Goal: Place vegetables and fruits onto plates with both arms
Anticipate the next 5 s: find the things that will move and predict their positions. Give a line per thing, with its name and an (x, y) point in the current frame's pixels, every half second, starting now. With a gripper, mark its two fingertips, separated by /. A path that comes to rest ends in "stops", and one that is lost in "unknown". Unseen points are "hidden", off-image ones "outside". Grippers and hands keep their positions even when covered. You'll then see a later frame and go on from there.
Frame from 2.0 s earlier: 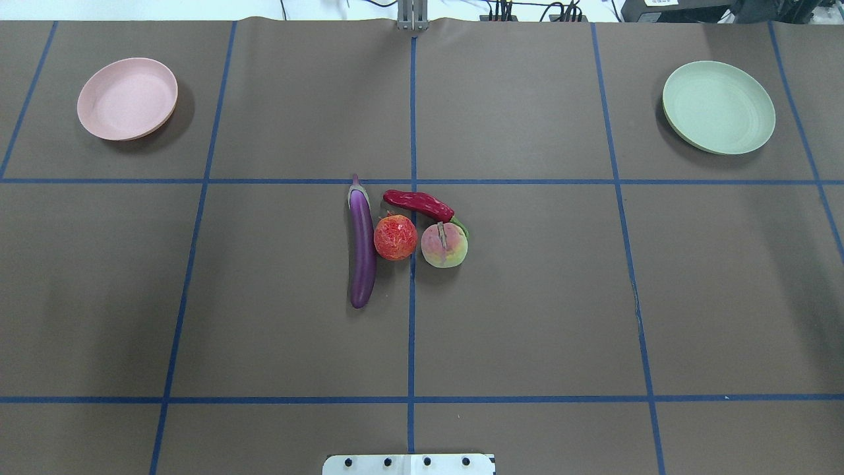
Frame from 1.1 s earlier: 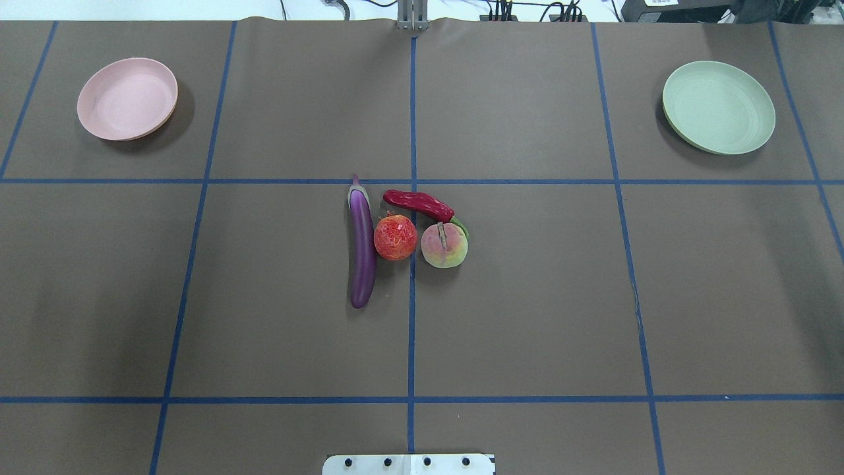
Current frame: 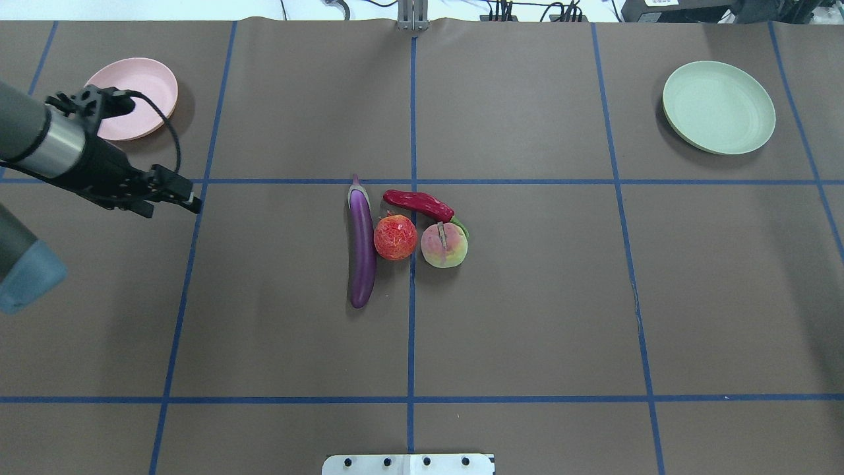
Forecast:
purple eggplant: (360, 244) (360, 244) (360, 244) (361, 244) (370, 243) (340, 182) (199, 141) (98, 107) (106, 86) (120, 76) (122, 80)
red pomegranate: (394, 237) (394, 237) (395, 237) (396, 237) (401, 234) (410, 219) stops
robot's left gripper: (156, 214)/(200, 211) (293, 270)/(341, 274) (346, 274)/(393, 286) (342, 265)/(387, 281) (359, 262)/(393, 274) (339, 214)/(360, 218) (194, 164)/(216, 163) (102, 136)/(123, 133) (105, 103)/(124, 100) (102, 90)/(134, 85) (117, 76)/(163, 65)
robot's right gripper: outside outside outside outside outside outside outside (840, 189)/outside (760, 169)/(803, 174) (658, 171)/(705, 180) (554, 188)/(603, 202)

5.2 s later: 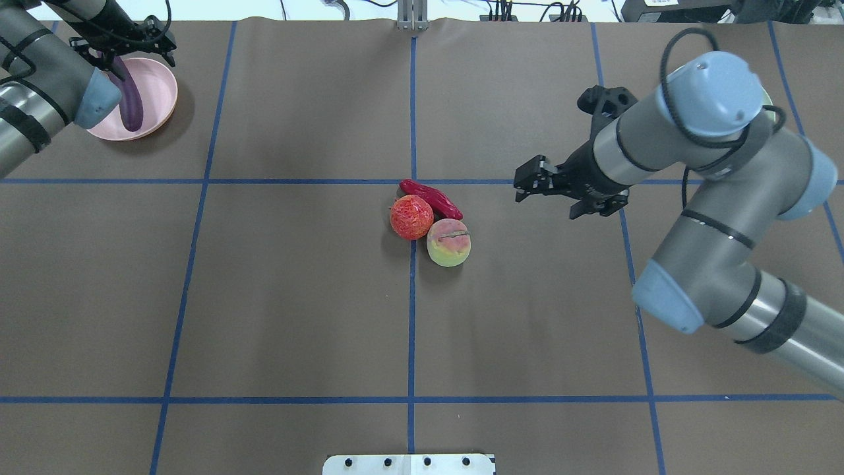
green-pink peach: (448, 243) (448, 243) (448, 243) (448, 243) (448, 243) (448, 243) (448, 243) (463, 225) (507, 191) (595, 141) (684, 92)
robot's left gripper: (125, 77)/(171, 65) (141, 84)/(187, 71) (151, 86)/(197, 72) (158, 87)/(203, 72) (160, 86)/(205, 71) (160, 85)/(205, 70) (162, 84)/(207, 68) (165, 82)/(210, 65) (172, 83)/(217, 65) (205, 102)/(248, 83) (250, 118)/(292, 98)
robot's right gripper: (522, 197)/(571, 212) (449, 212)/(492, 242) (436, 218)/(472, 254) (434, 224)/(468, 261) (433, 226)/(466, 263) (433, 229)/(465, 264) (434, 233)/(462, 262) (442, 216)/(467, 244) (503, 172)/(530, 198) (596, 112)/(627, 133) (667, 82)/(700, 100)

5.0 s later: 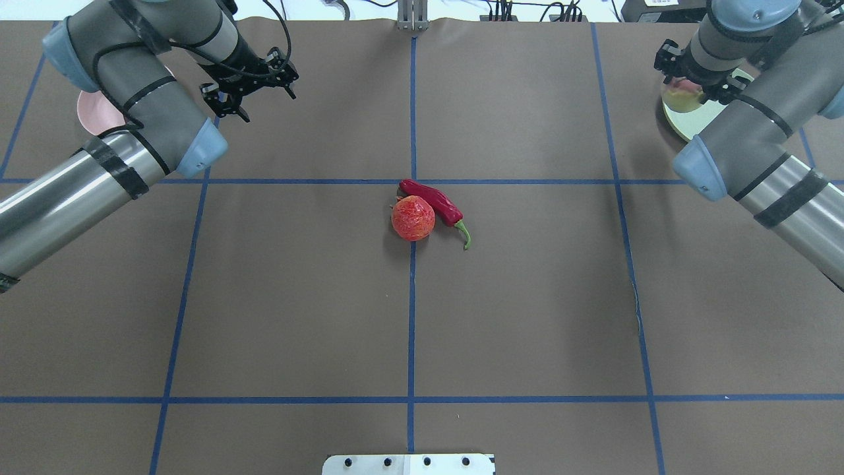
green-pink peach: (683, 92) (707, 95) (725, 99) (740, 97) (747, 96) (744, 98) (744, 98) (744, 97) (745, 96) hidden hidden
red chili pepper: (435, 203) (435, 203) (435, 203) (435, 203) (435, 203) (436, 200) (441, 186) (415, 145) (318, 73) (194, 57) (153, 70)
robot's left gripper: (249, 118)/(291, 97) (295, 128)/(336, 105) (351, 156)/(392, 131) (387, 178)/(427, 154) (396, 188)/(435, 166) (409, 198)/(442, 180) (427, 192)/(442, 184) (419, 133)/(431, 125) (309, 63)/(322, 54) (183, 51)/(195, 43) (135, 61)/(148, 54)
robot's right gripper: (665, 83)/(698, 100) (692, 87)/(723, 103) (709, 91)/(742, 104) (717, 72)/(765, 88) (722, 72)/(770, 87) (721, 73)/(769, 88) (722, 74)/(770, 89) (705, 71)/(752, 88) (638, 84)/(681, 106) (567, 116)/(607, 146) (546, 134)/(586, 166)

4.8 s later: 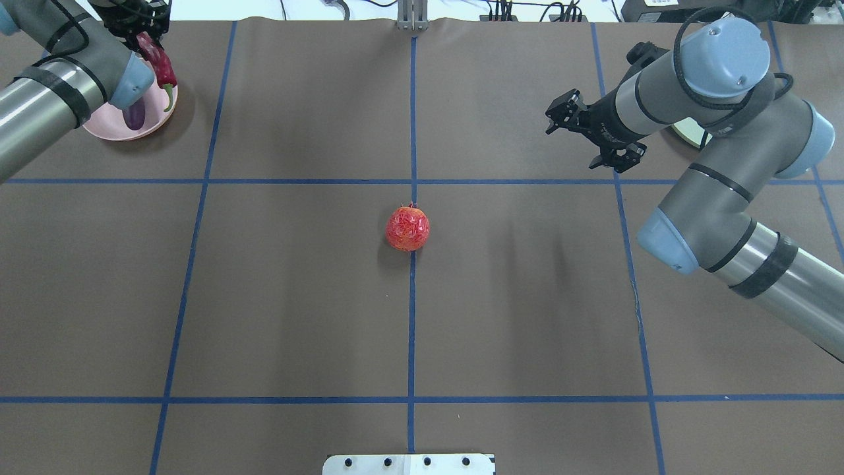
red chili pepper: (157, 63) (146, 80) stops
red pomegranate: (407, 228) (407, 228) (407, 228) (407, 228) (407, 228) (407, 228) (407, 228) (407, 228) (407, 228) (418, 218) (500, 157)
robot's left gripper: (146, 57)/(159, 50) (128, 70)/(143, 63) (118, 75)/(151, 58) (124, 55)/(165, 34) (130, 50)/(172, 28) (131, 54)/(172, 32) (129, 58)/(171, 37) (131, 60)/(172, 38) (132, 60)/(173, 38) (135, 57)/(176, 34) (147, 53)/(188, 30)
robot's right gripper: (550, 130)/(590, 162) (543, 139)/(582, 171) (510, 165)/(549, 197) (443, 203)/(478, 242) (405, 213)/(434, 254) (403, 206)/(430, 248) (398, 206)/(424, 247) (396, 207)/(422, 248) (395, 208)/(420, 247) (397, 203)/(419, 236) (466, 142)/(493, 172)

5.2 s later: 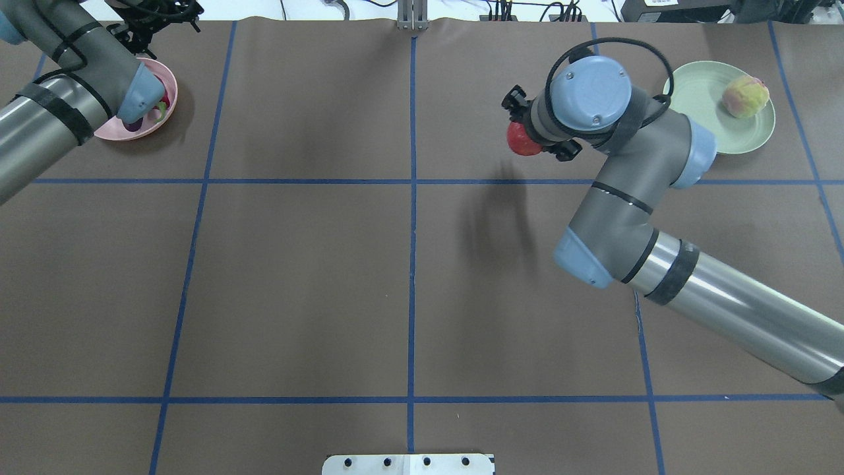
red pomegranate: (527, 136) (660, 95) (703, 99) (706, 106) (705, 106) (704, 105) (699, 104) (689, 102) stops
robot's left gripper: (155, 56)/(196, 32) (179, 68)/(218, 43) (185, 69)/(224, 43) (192, 72)/(230, 45) (194, 74)/(232, 47) (195, 73)/(233, 46) (196, 72)/(234, 45) (199, 68)/(238, 41) (188, 75)/(230, 48) (138, 103)/(189, 89) (78, 139)/(133, 136)
robot's right gripper: (513, 119)/(542, 146) (655, 76)/(689, 96) (691, 86)/(726, 103) (690, 98)/(725, 114) (690, 100)/(724, 116) (685, 95)/(726, 114) (686, 92)/(728, 110) (687, 78)/(732, 95) (683, 97)/(730, 113) (704, 128)/(755, 136) (767, 142)/(817, 138)

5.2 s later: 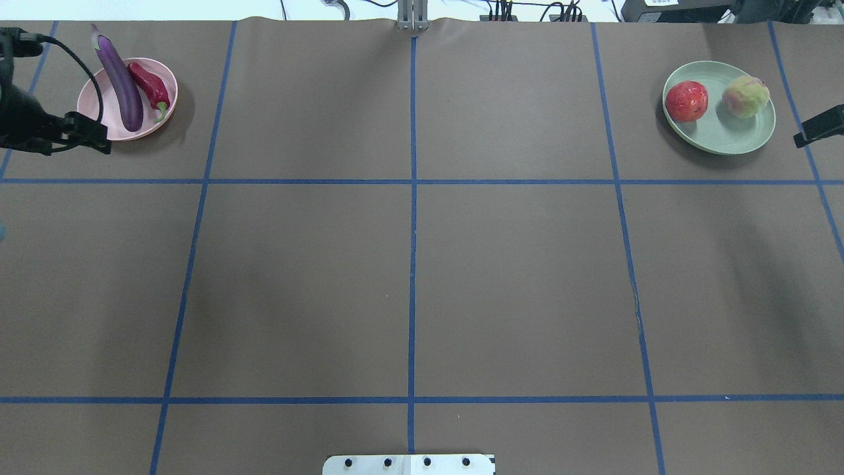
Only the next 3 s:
robot's left gripper: (54, 148)/(109, 147) outside/(6, 167) outside outside outside outside outside
robot's right gripper: (792, 142)/(842, 135) outside outside outside outside stops

